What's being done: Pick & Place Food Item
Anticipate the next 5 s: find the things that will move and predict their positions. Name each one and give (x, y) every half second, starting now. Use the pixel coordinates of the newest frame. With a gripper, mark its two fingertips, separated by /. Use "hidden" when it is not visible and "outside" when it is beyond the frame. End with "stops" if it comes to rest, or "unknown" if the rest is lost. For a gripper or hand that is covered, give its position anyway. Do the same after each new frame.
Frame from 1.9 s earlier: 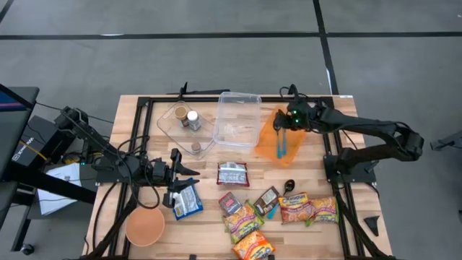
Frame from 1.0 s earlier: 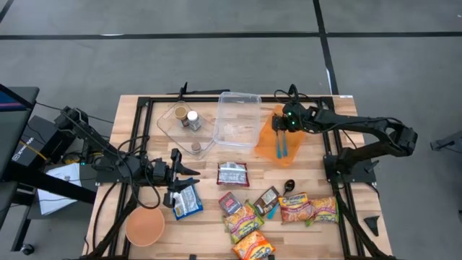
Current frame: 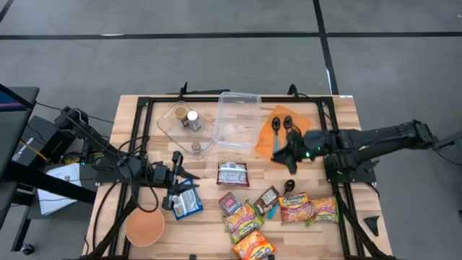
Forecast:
red and orange ramen packet: (295, 208) (295, 208) (295, 208) (295, 208) (295, 208) (295, 208) (295, 207) (291, 207) (273, 201) (250, 154) (237, 111)
robot's right gripper: (270, 159)/(272, 154) (275, 181)/(276, 176) (284, 199)/(284, 194) (292, 218)/(292, 213) (295, 217)/(295, 211) (295, 213)/(294, 205) (294, 211)/(294, 208) (293, 209)/(293, 209) (278, 200)/(278, 200) (257, 152)/(257, 152) (239, 104)/(239, 104)

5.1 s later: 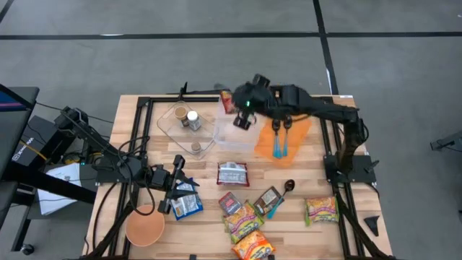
red and orange ramen packet: (234, 103) (238, 107) (239, 112) (239, 115) (238, 122) stops
robot's right gripper: (239, 98)/(239, 98) (240, 101)/(240, 101) (237, 108)/(237, 108) (237, 108)/(237, 108) (239, 109)/(241, 106) (242, 106)/(245, 101) (262, 142)/(265, 135) (279, 190)/(279, 182) (288, 205)/(288, 197) (304, 220)/(307, 212) (325, 222)/(327, 214)

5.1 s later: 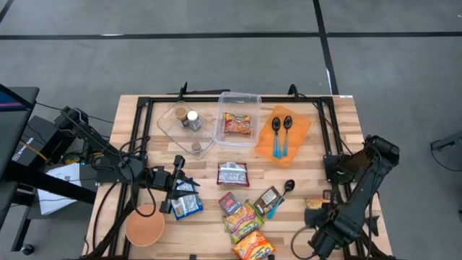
green ramen packet: (322, 210) (322, 210) (321, 210) (320, 210) (309, 208) (280, 189) (263, 154) (246, 119) (227, 114) (240, 123) (240, 126)
robot's right gripper: (327, 221)/(327, 213) (328, 220)/(323, 216) (328, 211)/(324, 207) (326, 211)/(324, 209) (314, 212)/(314, 212) (280, 198)/(280, 198) (247, 166)/(247, 166) (238, 112)/(238, 112) (229, 111)/(229, 111) (240, 122)/(240, 122) (241, 125)/(241, 125)

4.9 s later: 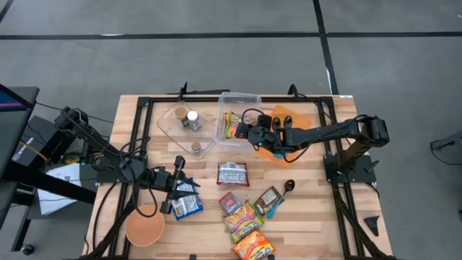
robot's right gripper: (241, 126)/(241, 126) (240, 125)/(240, 125) (238, 127)/(238, 127) (238, 128)/(238, 128) (236, 127)/(239, 127) (228, 134)/(235, 132) (244, 195)/(246, 185) (271, 232)/(270, 222) (266, 218)/(267, 210) (264, 202)/(267, 198) (254, 209)/(256, 205)

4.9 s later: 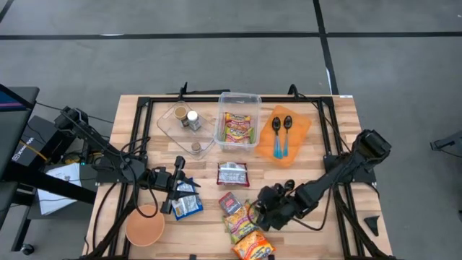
brown seasoning packet: (268, 201) (268, 201) (268, 201) (268, 200) (266, 195) (261, 193) (246, 209) (231, 237) (228, 240) stops
robot's left gripper: (201, 188)/(199, 194) (201, 188)/(199, 194) (201, 188)/(199, 194) (201, 188)/(199, 194) (201, 188)/(199, 194) (201, 188)/(199, 194) (200, 195)/(198, 201) (209, 206)/(206, 214) (227, 220)/(218, 235) (228, 229)/(218, 241) (227, 230)/(219, 241)
robot's right gripper: (256, 209)/(258, 205) (256, 207)/(258, 203) (259, 207)/(261, 203) (259, 207)/(262, 203) (257, 205)/(259, 203) (258, 198)/(258, 197) (244, 223)/(244, 223) (237, 251)/(237, 251) (236, 257)/(236, 257) stops

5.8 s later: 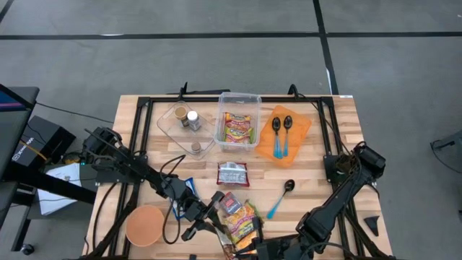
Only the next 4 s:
brown seasoning packet: (226, 243) (219, 214) (213, 185) (205, 154) hidden hidden hidden hidden hidden
robot's left gripper: (224, 235)/(223, 237) (223, 235)/(223, 235) (211, 198)/(211, 199) (196, 148)/(196, 148) (181, 129)/(181, 130) (180, 128)/(180, 128) (177, 124)/(177, 125) stops
robot's right gripper: (233, 255)/(233, 255) (234, 257)/(234, 253) (241, 259)/(240, 255) (249, 254)/(249, 250) (256, 256)/(255, 252) (257, 255)/(256, 251) (277, 251)/(278, 247) (289, 250)/(290, 246) (291, 251)/(292, 247)

